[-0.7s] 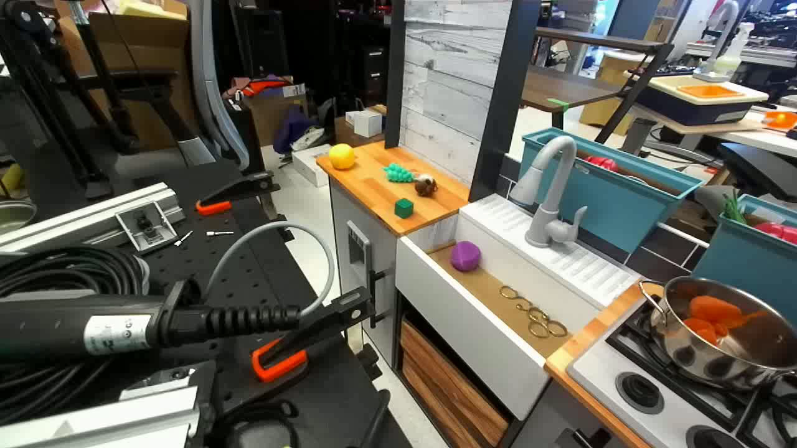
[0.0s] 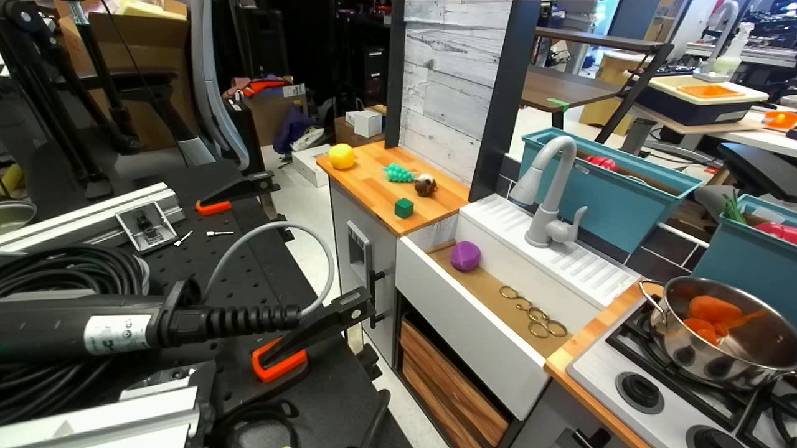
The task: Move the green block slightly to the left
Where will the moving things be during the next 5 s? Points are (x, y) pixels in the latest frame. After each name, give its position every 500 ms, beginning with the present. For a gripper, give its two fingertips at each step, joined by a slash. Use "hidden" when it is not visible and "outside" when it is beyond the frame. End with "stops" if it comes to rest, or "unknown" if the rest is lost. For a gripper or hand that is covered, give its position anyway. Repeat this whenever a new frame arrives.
green block: (403, 208) (403, 208) (403, 208) (403, 208) (403, 208) (403, 208) (403, 207) (398, 195) (391, 180) (383, 183) (376, 186)
gripper: outside outside (397, 100)/(364, 87) (412, 170)/(389, 152) (413, 194)/(392, 176) (413, 213)/(394, 195) (412, 216)/(400, 206) (410, 207)/(403, 200) (394, 182)/(387, 175) (378, 183)/(372, 176) (377, 190)/(371, 184)

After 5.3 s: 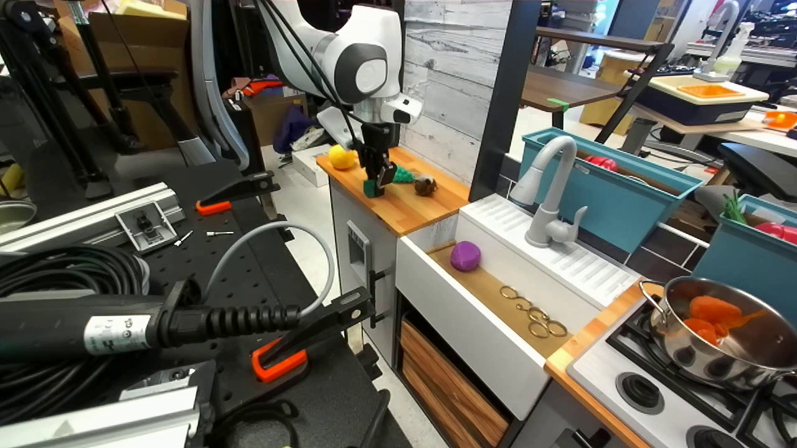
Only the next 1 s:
gripper: (379, 195)/(373, 188) (391, 195)/(375, 179) (394, 164)/(371, 146)

